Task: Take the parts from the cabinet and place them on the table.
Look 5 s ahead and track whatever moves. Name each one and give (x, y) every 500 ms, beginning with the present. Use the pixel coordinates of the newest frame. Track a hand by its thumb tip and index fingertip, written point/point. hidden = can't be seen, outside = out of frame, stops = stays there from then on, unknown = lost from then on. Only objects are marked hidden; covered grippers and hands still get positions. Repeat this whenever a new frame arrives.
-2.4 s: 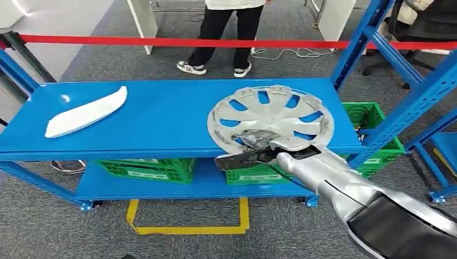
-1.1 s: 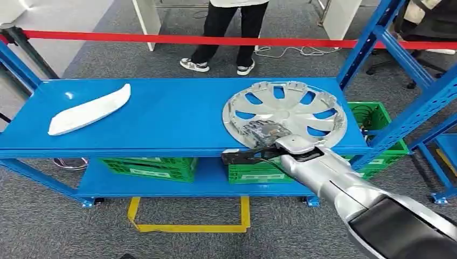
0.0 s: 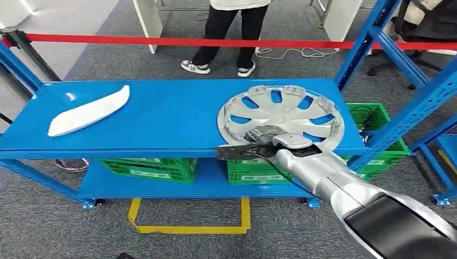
silver plastic hubcap: (281, 122) (280, 122) (277, 120) (282, 117) (281, 105) (269, 81) (263, 68) (272, 47) (256, 45) (267, 48) (255, 52)
right robot hand: (250, 146)/(245, 137) (249, 146)/(244, 137) (246, 145)/(241, 136) (251, 142)/(246, 133) (256, 132)/(250, 121) (253, 115)/(251, 99) (255, 109)/(257, 92) (256, 100)/(258, 83) (252, 101)/(253, 84) (249, 102)/(251, 85) (247, 105)/(248, 89)

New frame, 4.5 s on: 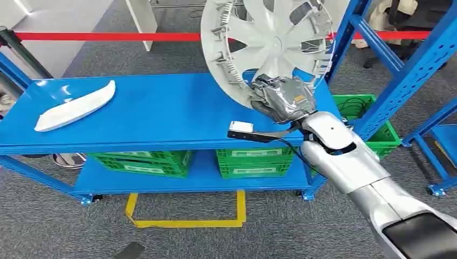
silver plastic hubcap: (267, 48) (255, 52) (252, 55) (244, 58) (238, 59) (217, 56) (187, 52) (156, 49) (155, 44) (134, 50) (142, 46)
right robot hand: (249, 102)/(251, 85) (247, 105)/(248, 89) (246, 107)/(247, 91) (245, 112)/(247, 96) (235, 113)/(237, 97) (227, 111)/(229, 94) (210, 109)/(210, 92) (191, 108)/(189, 89) (182, 107)/(178, 89) (177, 110)/(174, 92) (176, 106)/(173, 87)

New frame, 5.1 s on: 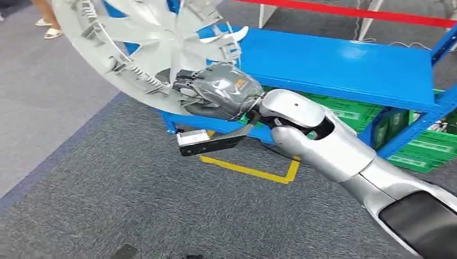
silver plastic hubcap: (146, 44) (137, 44) (129, 44) (122, 46) (118, 49) (117, 51) (129, 50) (133, 54) (141, 56) (149, 53) (146, 53)
right robot hand: (176, 105)/(173, 86) (174, 105)/(170, 86) (171, 105)/(166, 86) (169, 105)/(163, 86) (168, 106)/(162, 87) (168, 107)/(161, 88) (174, 107)/(167, 89) (188, 107)/(182, 89) (193, 106)/(188, 88) (195, 105)/(190, 86) (197, 105)/(193, 87)

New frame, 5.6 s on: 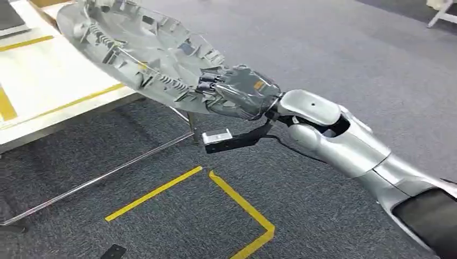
silver plastic hubcap: (143, 54) (154, 54) (139, 60) (144, 61) (154, 61) (162, 59) (165, 58) (173, 60) (168, 67) (178, 78) (196, 92)
right robot hand: (200, 105)/(196, 88) (198, 105)/(193, 87) (198, 107)/(193, 88) (199, 107)/(194, 89) (202, 107)/(198, 90) (208, 105)/(204, 88) (209, 106)/(205, 89) (213, 108)/(210, 91) (213, 113)/(210, 95) (219, 119)/(216, 102) (222, 128)/(217, 110)

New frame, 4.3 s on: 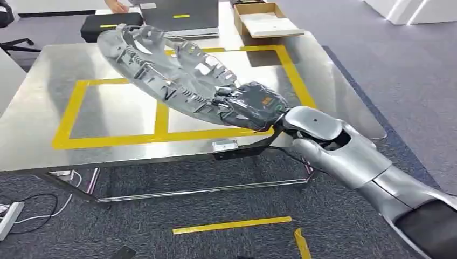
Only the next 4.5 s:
silver plastic hubcap: (170, 74) (190, 83) (205, 105) (216, 122) (225, 127) (218, 123) (220, 112) (224, 100) (235, 86) (225, 76)
right robot hand: (216, 117)/(214, 100) (222, 122)/(220, 106) (222, 135)/(213, 115) (221, 145)/(206, 116) (207, 137)/(198, 107) (204, 126)/(194, 93) (206, 121)/(197, 88) (211, 115)/(204, 82) (253, 106)/(253, 77) (296, 97)/(300, 79)

